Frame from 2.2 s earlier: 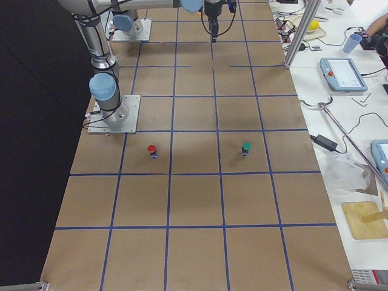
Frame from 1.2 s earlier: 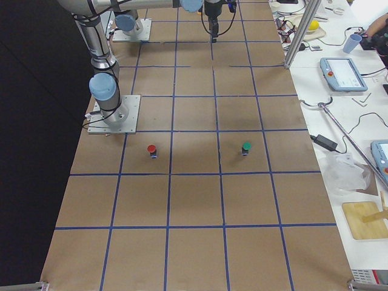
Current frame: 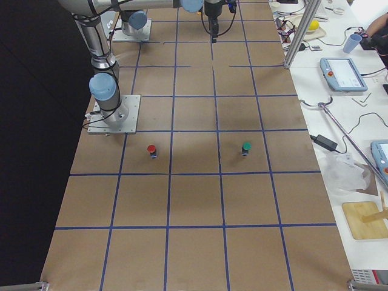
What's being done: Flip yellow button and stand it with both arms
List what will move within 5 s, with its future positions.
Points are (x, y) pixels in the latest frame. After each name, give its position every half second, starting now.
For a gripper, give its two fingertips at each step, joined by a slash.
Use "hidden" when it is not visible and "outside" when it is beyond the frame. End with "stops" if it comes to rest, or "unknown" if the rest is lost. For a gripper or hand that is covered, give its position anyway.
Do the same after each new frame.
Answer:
robot's left gripper: outside outside outside outside/(197, 0) outside/(197, 4) (203, 1)/(196, 5) (202, 3)/(196, 7) (201, 5)/(198, 7) (204, 1)/(201, 3) (203, 0)/(200, 1) (203, 5)/(201, 3)

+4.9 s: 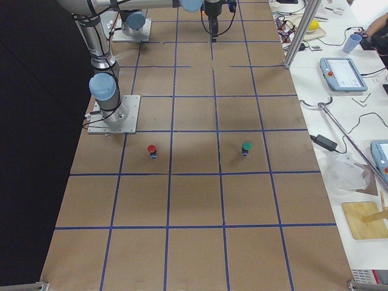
robot's left gripper: (203, 5)/(201, 4) (204, 2)/outside outside stops
robot's right gripper: (212, 30)/(214, 42) (218, 27)/(216, 42) (214, 0)/(206, 19) outside/(205, 7) outside/(202, 8) outside/(200, 6) outside/(204, 7) outside/(205, 5) outside/(207, 1) outside/(207, 1) outside/(206, 4)

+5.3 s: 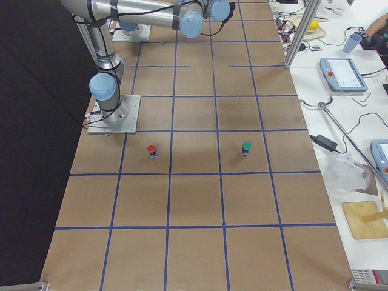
yellow push button: hidden hidden hidden hidden hidden hidden hidden (203, 54) (202, 77) (199, 106) (197, 132)
robot's left gripper: outside outside outside outside outside (206, 0)/outside (204, 3)/outside outside outside outside outside
robot's right gripper: outside/(204, 7) outside/(201, 4) outside/(204, 3) outside/(206, 2) outside/(206, 2) outside/(209, 7) (208, 27)/(207, 35) (205, 47)/(209, 53) (200, 75)/(207, 79) (197, 116)/(205, 118) (195, 130)/(203, 128)

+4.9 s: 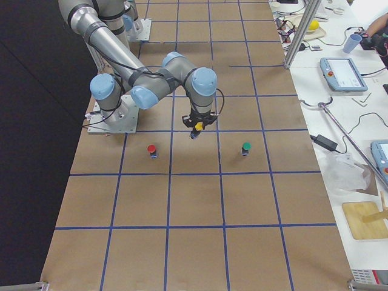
yellow push button: (196, 130) (203, 139) (202, 143) (199, 146) (197, 149) (195, 152) stops
robot's right gripper: (195, 129)/(203, 128) (201, 137)/(209, 134) (201, 142)/(208, 138) (198, 145)/(205, 141) (194, 150)/(200, 145) (192, 152)/(204, 144) (189, 140)/(207, 134) (197, 97)/(217, 98) (204, 66)/(222, 72) (202, 53)/(217, 63) (201, 45)/(212, 59)

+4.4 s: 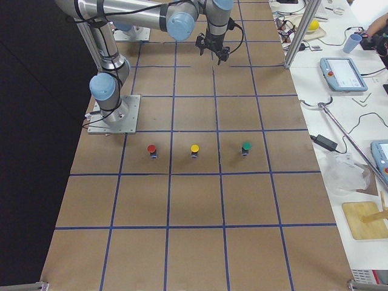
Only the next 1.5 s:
robot's right gripper: (203, 54)/(219, 63) (201, 48)/(213, 60) (201, 39)/(209, 52) (207, 32)/(211, 44)

